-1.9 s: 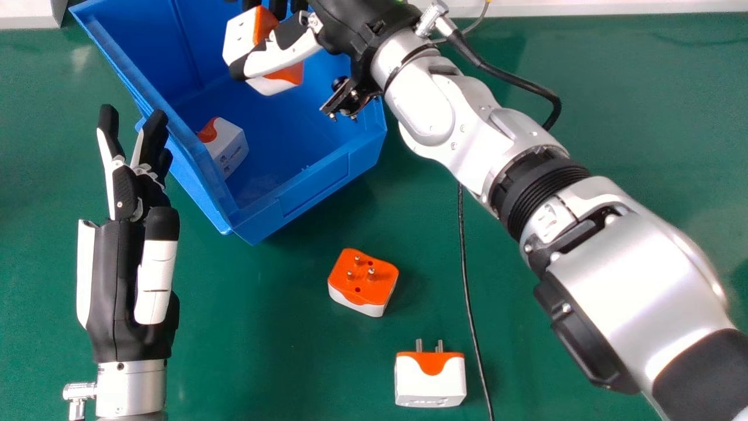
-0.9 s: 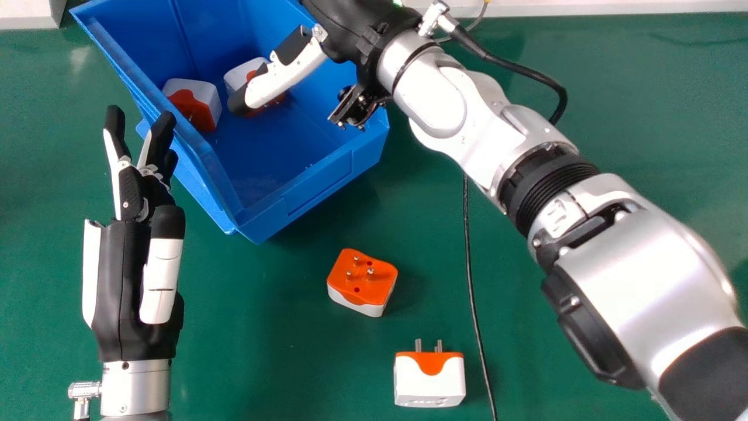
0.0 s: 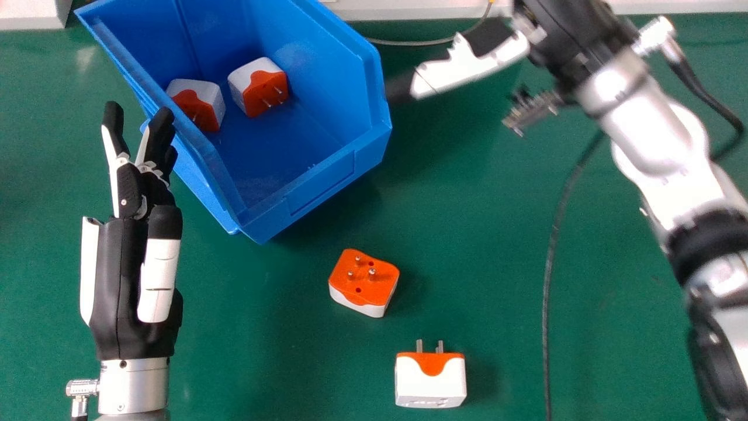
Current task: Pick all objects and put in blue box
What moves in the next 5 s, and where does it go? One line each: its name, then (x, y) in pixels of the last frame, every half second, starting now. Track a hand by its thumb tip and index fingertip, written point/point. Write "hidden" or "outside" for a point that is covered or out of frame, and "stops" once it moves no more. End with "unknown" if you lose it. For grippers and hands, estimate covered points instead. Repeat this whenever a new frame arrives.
orange and white plug adapter: (430, 378) (430, 378) (430, 378) (430, 378) (430, 378) (427, 376) (424, 364) (423, 361) (430, 319) (436, 316) (438, 319)
right robot hand: (387, 91)/(380, 0) (424, 196)/(417, 74) (461, 302)/(454, 148) (482, 402)/(447, 238) (456, 420)/(411, 286) (432, 420)/(397, 272) (410, 411)/(381, 248) (406, 407)/(377, 242) (421, 385)/(396, 244) (426, 368)/(407, 272) (428, 362)/(417, 285)

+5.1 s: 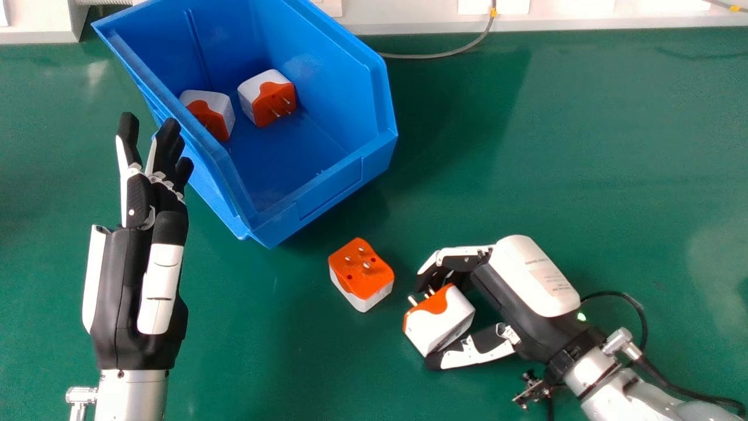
orange and white plug adapter: (438, 319) (448, 324) (448, 262) (434, 263) (468, 273) (526, 265) stops
orange and white plug adapter: (361, 274) (361, 274) (357, 272) (357, 277) (366, 283) (376, 285) stops
right robot hand: (429, 361)/(418, 287) (442, 361)/(432, 294) (443, 302)/(437, 228) (414, 229)/(413, 141) (360, 164)/(356, 61) (311, 119)/(299, 9) (318, 122)/(303, 11) (427, 171)/(415, 25) (509, 239)/(498, 75) (515, 290)/(498, 134) (512, 320)/(493, 162)

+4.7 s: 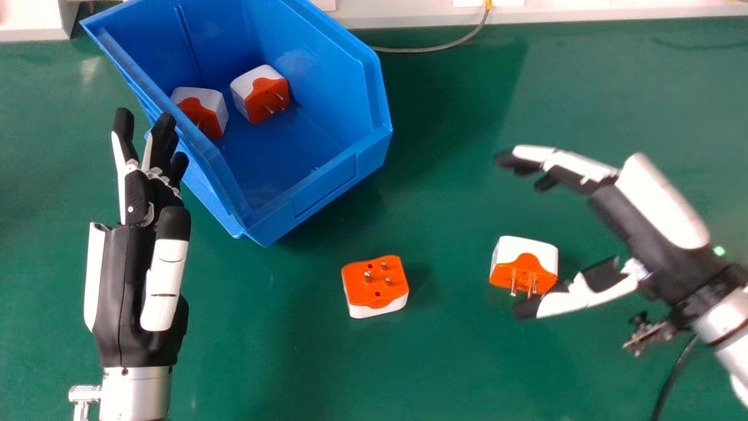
orange and white plug adapter: (261, 92) (261, 92) (261, 92) (261, 92) (261, 92) (260, 93) (256, 94) (251, 95) (247, 97) (241, 99) (235, 101)
orange and white plug adapter: (199, 112) (199, 112) (199, 112) (199, 112) (199, 112) (198, 113) (194, 114) (189, 115) (185, 117) (179, 120) (174, 123)
orange and white plug adapter: (526, 265) (526, 265) (526, 265) (526, 265) (526, 265) (525, 265) (521, 264) (517, 263) (512, 262) (507, 261) (501, 261)
orange and white plug adapter: (376, 285) (376, 285) (376, 285) (376, 285) (376, 285) (376, 285) (372, 286) (369, 286) (365, 287) (360, 288) (355, 289)
left robot hand: (174, 212)/(166, 117) (172, 210)/(165, 116) (170, 207)/(165, 114) (166, 205)/(162, 113) (162, 206)/(158, 115) (163, 207)/(158, 115) (163, 210)/(157, 116) (163, 212)/(157, 116) (163, 214)/(156, 118) (161, 216)/(154, 119) (159, 219)/(152, 120)
right robot hand: (517, 310)/(498, 158) (508, 327)/(490, 165) (503, 339)/(486, 169) (517, 329)/(503, 160) (530, 319)/(523, 156) (531, 314)/(529, 161) (520, 312)/(523, 164) (509, 310)/(516, 167) (498, 307)/(508, 167) (488, 304)/(498, 164) (477, 301)/(489, 161)

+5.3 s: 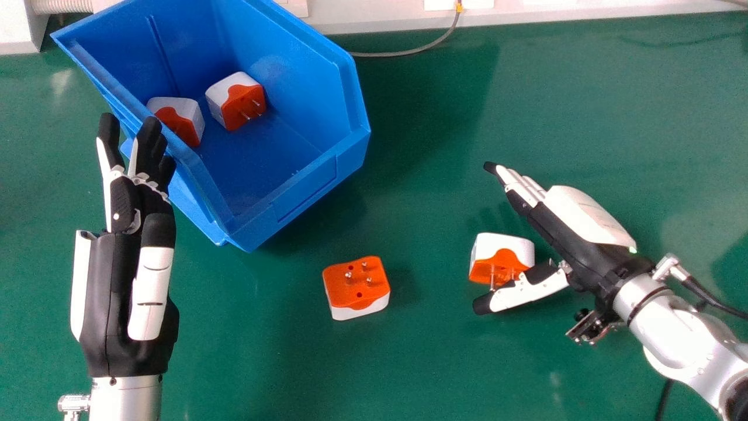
orange and white plug adapter: (235, 101) (235, 101) (234, 102) (233, 103) (233, 103) (240, 101) (244, 99) (247, 96) stops
orange and white plug adapter: (174, 123) (174, 123) (173, 125) (172, 126) (172, 126) (179, 123) (184, 120) (186, 117) stops
orange and white plug adapter: (501, 261) (501, 261) (499, 261) (498, 262) (498, 262) (503, 262) (497, 268) (489, 275) (473, 274) (467, 216) (442, 181)
left robot hand: (159, 219)/(153, 120) (160, 218)/(154, 120) (158, 216)/(151, 118) (157, 215)/(148, 117) (158, 214)/(151, 119) (162, 215)/(155, 119) (163, 214)/(155, 119) (163, 213)/(155, 119) (167, 213)/(154, 118) (176, 210)/(157, 118) (179, 210)/(152, 120)
right robot hand: (476, 306)/(486, 166) (476, 309)/(485, 168) (471, 307)/(480, 167) (473, 310)/(476, 168) (476, 313)/(461, 191) (471, 302)/(457, 218) (463, 306)/(451, 234) (455, 313)/(444, 246) (448, 304)/(435, 239) (444, 248)/(430, 174) (418, 218)/(401, 138)

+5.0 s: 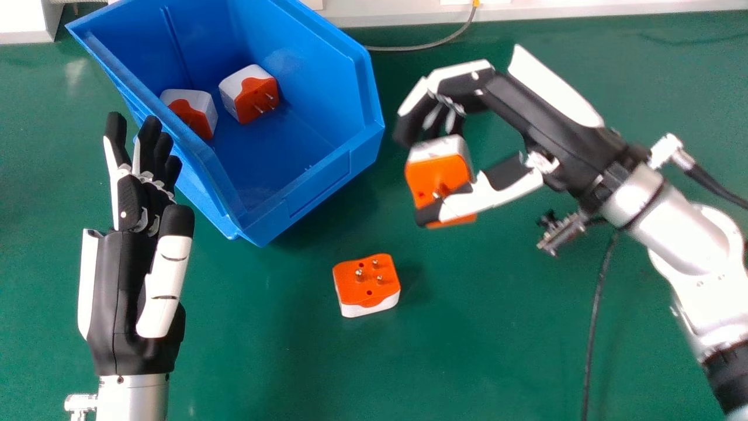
orange and white plug adapter: (249, 95) (255, 90) (257, 88) (257, 88) (257, 88) (257, 87) (257, 86) (262, 87) (255, 89) stops
orange and white plug adapter: (188, 116) (193, 111) (194, 108) (193, 108) (193, 108) (193, 105) (195, 96) (200, 95) (194, 99) stops
orange and white plug adapter: (442, 181) (334, 70) (275, 33) (248, 45) (245, 60) (239, 84) (225, 116) (226, 119) (219, 123) stops
left robot hand: (179, 210)/(152, 120) (188, 206)/(159, 118) (192, 203)/(163, 115) (194, 200)/(165, 112) (195, 200)/(165, 111) (196, 200)/(168, 111) (197, 198)/(172, 112) (192, 202)/(168, 116) (175, 202)/(148, 111) stops
right robot hand: (418, 218)/(401, 138) (308, 106)/(294, 39) (246, 67)/(230, 0) (216, 77)/(194, 0) (214, 93)/(186, 13) (221, 112)/(184, 16) (244, 132)/(211, 0) (278, 138)/(263, 0) (460, 220)/(411, 0) (497, 302)/(476, 101) (474, 328)/(440, 134)

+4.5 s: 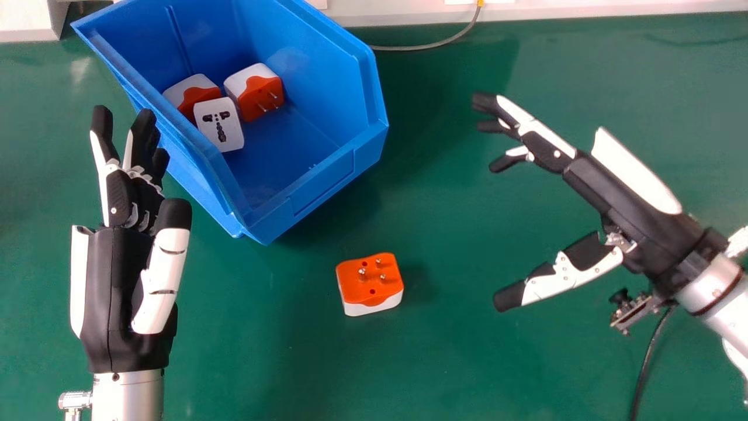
left robot hand: (175, 203)/(146, 113) (175, 203)/(147, 113) (175, 203)/(149, 113) (176, 202)/(150, 112) (177, 201)/(152, 112) (177, 203)/(153, 115) (179, 204)/(156, 115) (180, 205)/(159, 116) stops
right robot hand: (497, 302)/(476, 101) (474, 328)/(440, 134) (451, 355)/(404, 167) (431, 376)/(371, 194) (425, 366)/(357, 195) (425, 343)/(363, 178) (408, 336)/(347, 173) (397, 338)/(335, 179) (388, 345)/(325, 194) (379, 352)/(314, 208) (372, 347)/(310, 205)

